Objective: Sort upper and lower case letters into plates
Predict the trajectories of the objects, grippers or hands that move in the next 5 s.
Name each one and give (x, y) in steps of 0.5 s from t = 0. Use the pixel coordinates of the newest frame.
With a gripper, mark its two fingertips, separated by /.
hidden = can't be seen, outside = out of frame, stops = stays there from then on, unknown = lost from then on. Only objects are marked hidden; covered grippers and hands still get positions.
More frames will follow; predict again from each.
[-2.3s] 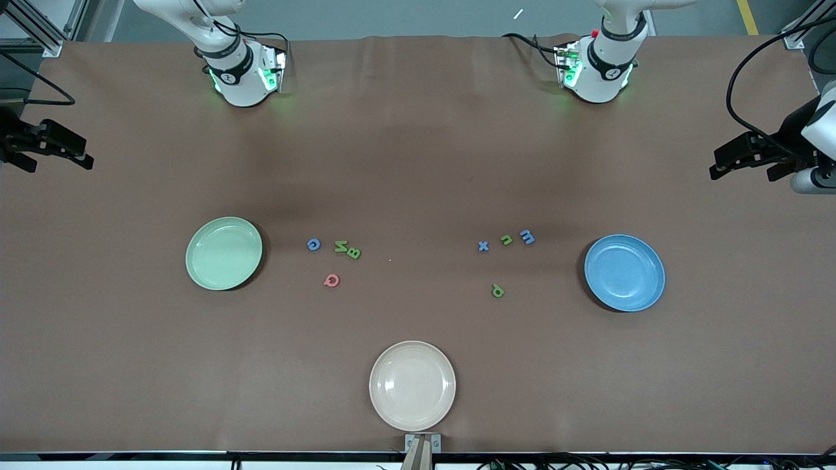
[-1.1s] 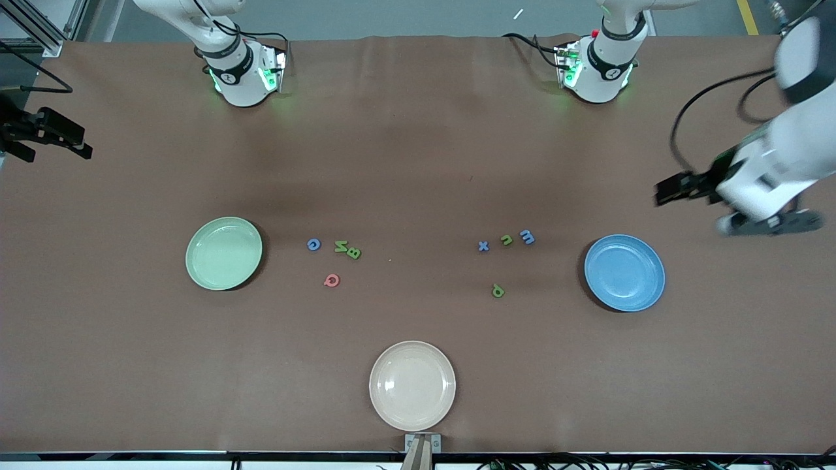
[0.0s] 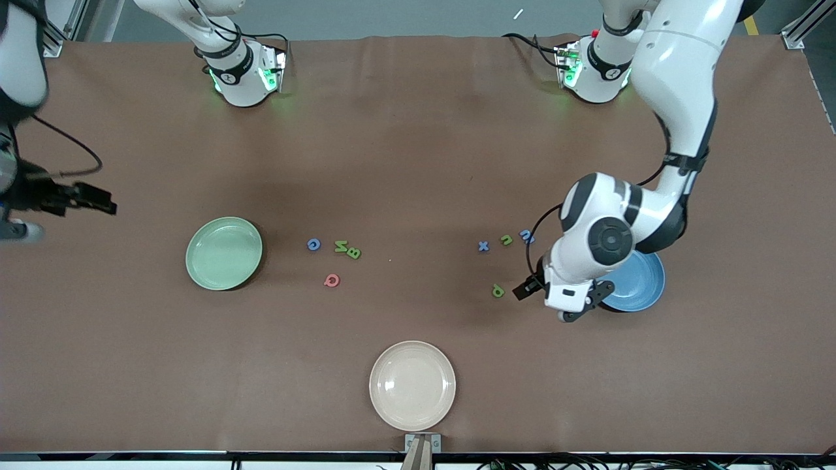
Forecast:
robot's left gripper: (522, 291)/(551, 270) (497, 300)/(520, 276) (490, 296)/(510, 277) (492, 294)/(508, 279) (492, 292)/(502, 283) (495, 292)/(501, 286) (515, 283)/(522, 277) (574, 257)/(583, 252) (615, 257)/(624, 254) (631, 260)/(640, 258) (638, 262)/(647, 261)
robot's right gripper: (66, 209)/(112, 208) (137, 241)/(176, 243) (218, 248)/(254, 252) (261, 253)/(292, 260) (292, 249)/(320, 256) (298, 244)/(323, 250) (306, 244)/(323, 248) (306, 244)/(317, 248) (247, 249)/(260, 251) (227, 240)/(239, 241) (225, 239)/(237, 240)

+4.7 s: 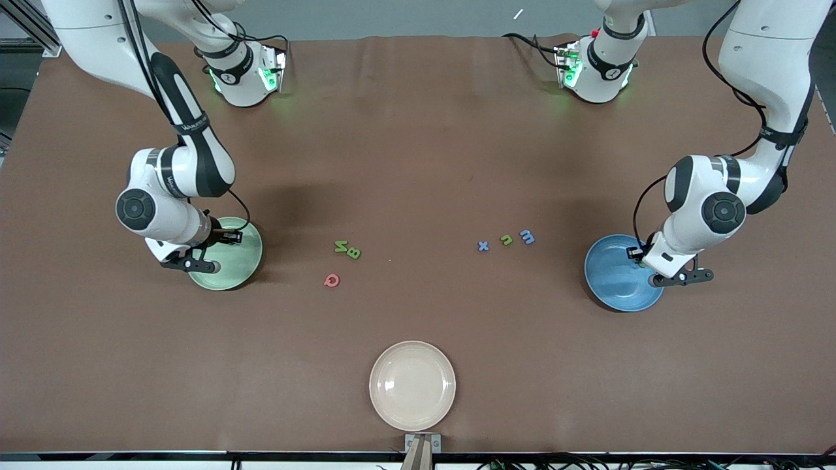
red letter Q: (332, 281) (332, 281) (332, 281) (332, 281) (332, 281) (332, 281) (332, 281) hidden hidden hidden (209, 261)
robot's left gripper: (637, 261)/(646, 259) (635, 263)/(646, 261) (610, 261)/(645, 258) (554, 255)/(587, 244) (522, 255)/(553, 242) (521, 252)/(549, 239) (521, 245)/(541, 236) (524, 243)/(533, 238) (532, 240)/(541, 236) (583, 246)/(593, 243) (619, 255)/(629, 254)
robot's right gripper: (226, 239)/(238, 241) (225, 239)/(237, 241) (217, 238)/(243, 242) (243, 245)/(277, 251) (301, 245)/(331, 261) (327, 261)/(351, 279) (326, 272)/(344, 285) (329, 275)/(341, 284) (326, 276)/(335, 284) (264, 273)/(276, 279) (211, 257)/(224, 260)

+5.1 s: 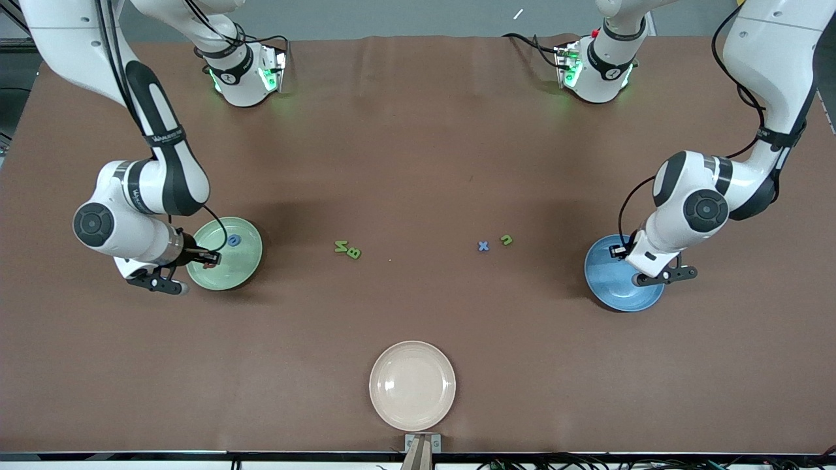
robot's left gripper: (620, 258)/(630, 256) (618, 260)/(627, 256) (622, 259)/(628, 252) (628, 255)/(635, 249) (615, 268)/(634, 251) (562, 272)/(591, 255) (498, 252)/(529, 241) (492, 244)/(522, 233) (497, 245)/(525, 234) (498, 246)/(518, 237) (499, 245)/(511, 240)
robot's right gripper: (206, 257)/(218, 260) (198, 252)/(209, 254) (203, 250)/(219, 252) (218, 247)/(250, 254) (286, 241)/(318, 249) (306, 244)/(338, 250) (314, 248)/(345, 254) (318, 247)/(349, 253) (317, 247)/(348, 254) (307, 252)/(338, 259) (319, 257)/(333, 260)

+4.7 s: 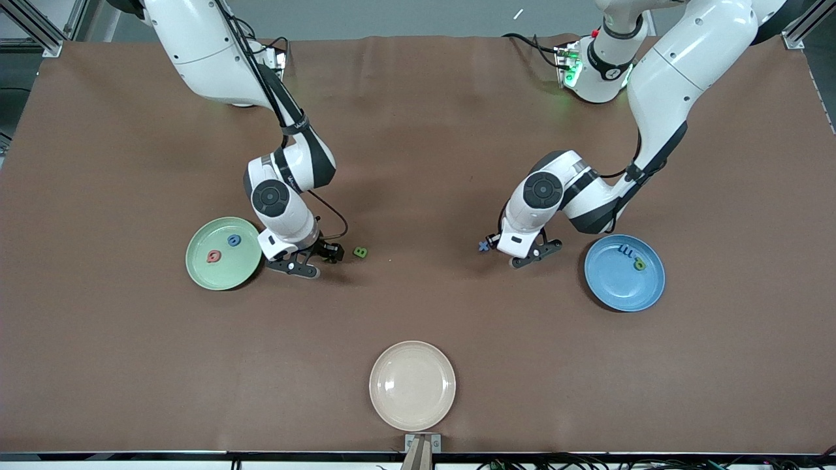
green letter N: (332, 256) hidden hidden hidden hidden hidden hidden hidden (243, 251) stops
robot's left gripper: (498, 245)/(514, 238) (501, 244)/(509, 241) (523, 253)/(533, 249) (577, 267)/(588, 265) (604, 266)/(614, 264) (600, 263)/(610, 262) (600, 262)/(609, 261) (601, 260)/(612, 259) (591, 259)/(625, 257) (531, 253)/(566, 249) (485, 253)/(519, 248)
robot's right gripper: (310, 254)/(336, 260) (320, 257)/(332, 260) (283, 256)/(294, 258) (225, 259)/(237, 259) (233, 254)/(244, 255) (230, 248)/(252, 249) (270, 246)/(303, 253) (332, 247)/(362, 257) (347, 243)/(376, 256) (350, 243)/(376, 254) (354, 248)/(371, 255)

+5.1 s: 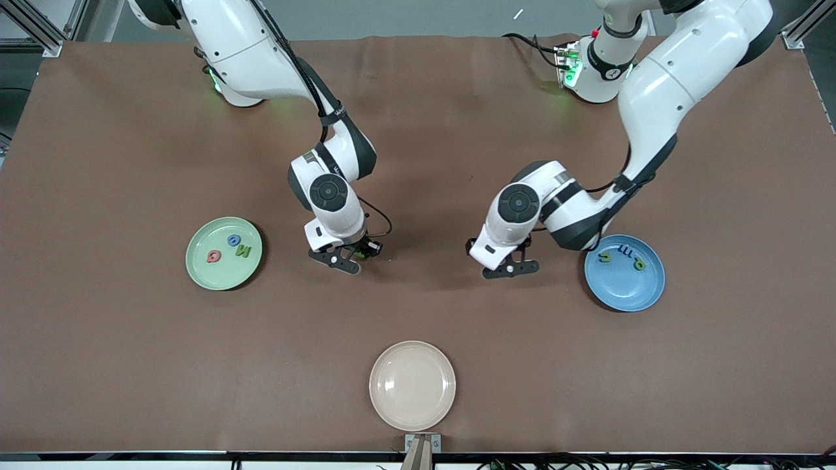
green capital B: (361, 252) (351, 256) hidden hidden hidden hidden (232, 268) stops
robot's left gripper: (478, 253)/(512, 248) (470, 251)/(498, 247) (474, 250)/(488, 248) (478, 250)/(488, 249) (531, 263)/(541, 261) (593, 274)/(603, 273) (623, 280)/(634, 280) (621, 284)/(631, 284) (618, 282)/(628, 282) (617, 285)/(633, 284) (618, 289)/(655, 287)
robot's right gripper: (356, 249)/(369, 254) (347, 252)/(358, 256) (263, 262)/(276, 264) (200, 272)/(214, 273) (221, 267)/(233, 266) (219, 266)/(241, 266) (194, 263)/(230, 263) (144, 263)/(185, 265) (101, 261)/(144, 263) (90, 255)/(135, 258) (91, 256)/(136, 258)

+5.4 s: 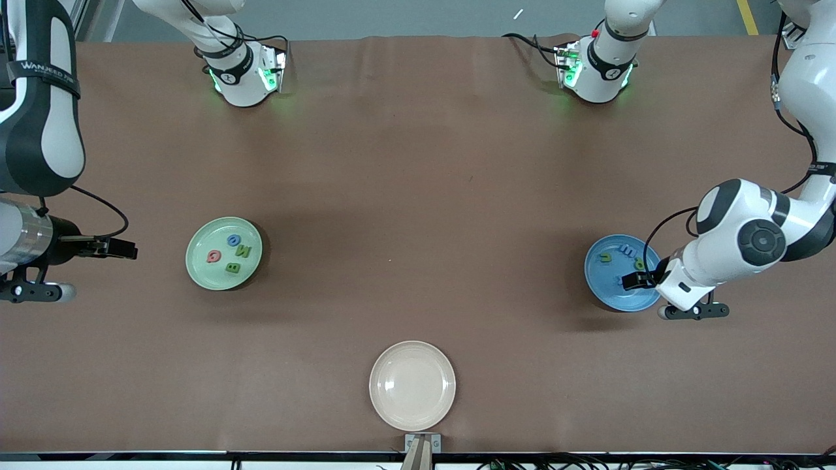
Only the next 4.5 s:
robot's left gripper: (628, 287)/(665, 285) (616, 272)/(651, 273) (596, 267)/(633, 266) (634, 251)/(674, 250) (668, 214)/(713, 214) (708, 199)/(756, 197) (724, 196)/(774, 194) (742, 189)/(796, 189) (750, 172)/(808, 174) (747, 167)/(804, 168)
robot's right gripper: (88, 252)/(134, 254) (81, 242)/(127, 244) (76, 201)/(123, 203) (67, 178)/(115, 180) (62, 168)/(109, 170) (54, 163)/(104, 162) stops

